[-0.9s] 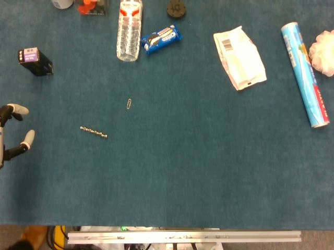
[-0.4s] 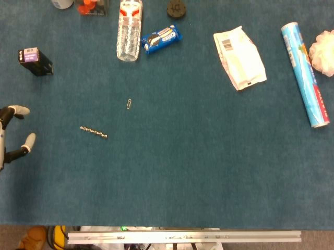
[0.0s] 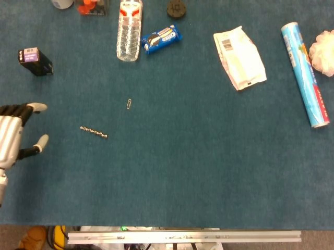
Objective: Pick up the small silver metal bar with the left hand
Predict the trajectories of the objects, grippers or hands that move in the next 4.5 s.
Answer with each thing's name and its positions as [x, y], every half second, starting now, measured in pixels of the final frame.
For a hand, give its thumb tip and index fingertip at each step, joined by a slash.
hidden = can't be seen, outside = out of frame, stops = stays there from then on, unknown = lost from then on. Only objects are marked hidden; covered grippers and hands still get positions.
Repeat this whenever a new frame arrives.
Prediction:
small silver metal bar: [94, 132] [94, 132] [94, 132] [94, 132] [94, 132] [94, 132] [95, 131] [97, 128] [108, 120] [122, 109]
left hand: [46, 136]/[46, 108] [68, 137]/[75, 113] [77, 135]/[80, 122] [84, 135]/[86, 124] [85, 135]/[87, 125] [85, 133]/[86, 126] [86, 132]/[86, 126] [89, 128]/[89, 123] [99, 120]/[99, 116] [114, 109]/[114, 105]

